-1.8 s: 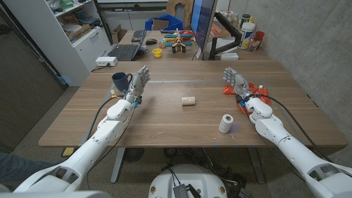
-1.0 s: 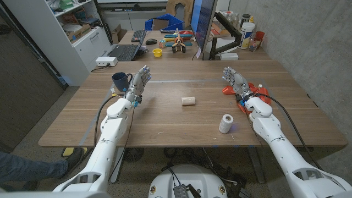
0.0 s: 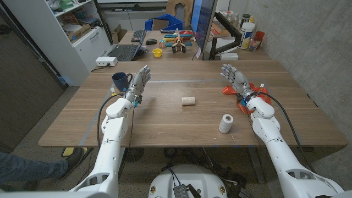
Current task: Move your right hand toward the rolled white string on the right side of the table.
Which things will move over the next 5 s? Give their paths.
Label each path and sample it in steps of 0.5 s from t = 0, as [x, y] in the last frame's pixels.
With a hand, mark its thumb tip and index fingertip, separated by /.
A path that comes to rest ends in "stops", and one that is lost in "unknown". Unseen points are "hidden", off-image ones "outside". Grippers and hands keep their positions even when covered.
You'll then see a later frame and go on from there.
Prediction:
left robot hand: [140, 73]/[147, 66] [141, 72]/[148, 66] [142, 72]/[149, 65] [143, 71]/[150, 64] [144, 71]/[151, 64] [145, 71]/[151, 64] [145, 71]/[152, 64] [146, 70]/[152, 64] stops
right robot hand: [231, 72]/[226, 64] [232, 71]/[227, 63] [233, 69]/[228, 61] [234, 68]/[229, 60] [235, 68]/[230, 60] stops

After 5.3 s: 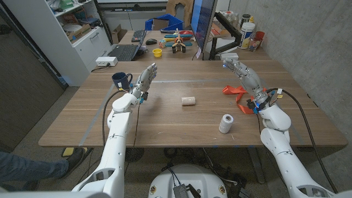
right robot hand: [236, 67]/[227, 59] [235, 68]/[225, 61] [234, 70]/[224, 63] [234, 73]/[225, 66] [235, 76]/[226, 69] [235, 79]/[226, 73] [235, 83]/[226, 76] [233, 86]/[225, 78] [231, 88]/[224, 80] [228, 91]/[222, 82] [226, 93]/[219, 84]

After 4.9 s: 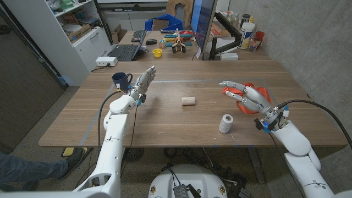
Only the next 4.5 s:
right robot hand: [226, 92]/[219, 84] [225, 95]/[218, 86] [223, 97]/[217, 88] [222, 99]/[216, 90] [221, 101]/[215, 92] [219, 103]/[214, 95] [218, 105]/[213, 97] [217, 107]/[213, 99] stops

